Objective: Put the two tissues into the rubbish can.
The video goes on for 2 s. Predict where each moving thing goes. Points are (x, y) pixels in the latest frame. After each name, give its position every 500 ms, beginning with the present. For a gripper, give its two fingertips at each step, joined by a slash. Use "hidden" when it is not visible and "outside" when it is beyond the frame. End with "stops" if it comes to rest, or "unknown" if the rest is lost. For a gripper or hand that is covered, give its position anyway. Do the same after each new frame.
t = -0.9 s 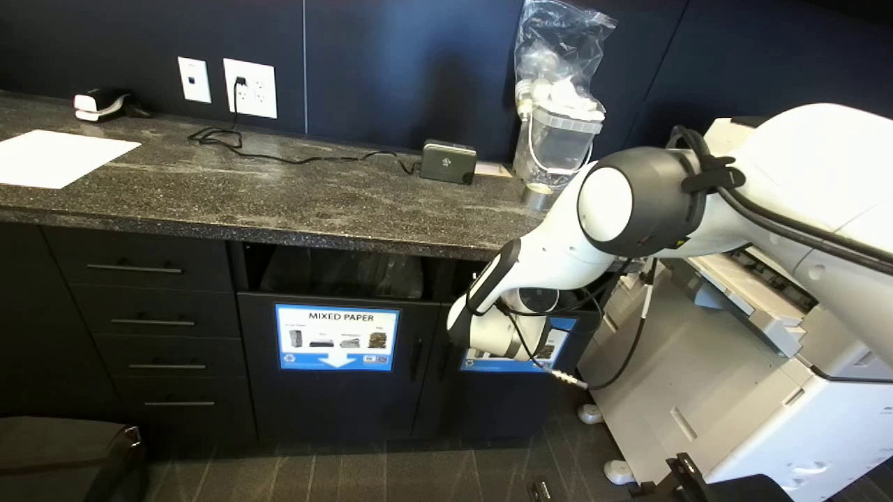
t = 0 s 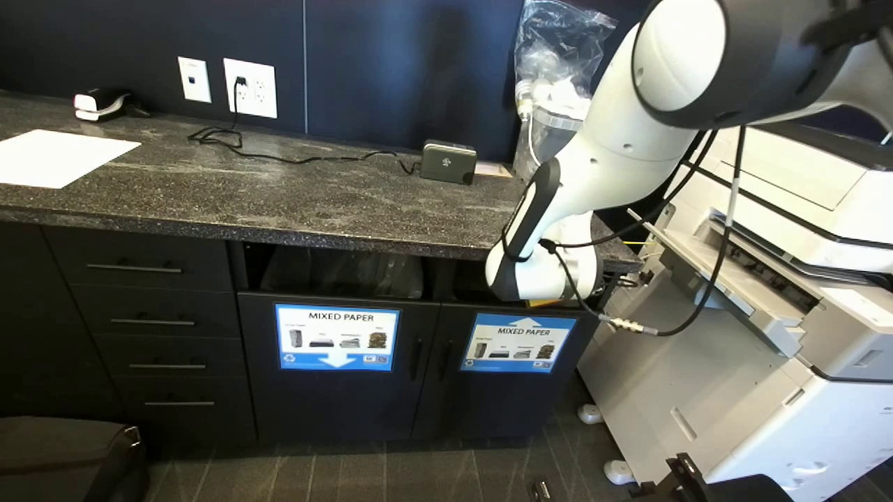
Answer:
gripper: (538, 288)/(505, 295) (549, 260)/(516, 268) (608, 212)/(571, 217) (655, 185)/(610, 185) (688, 192)/(637, 190)

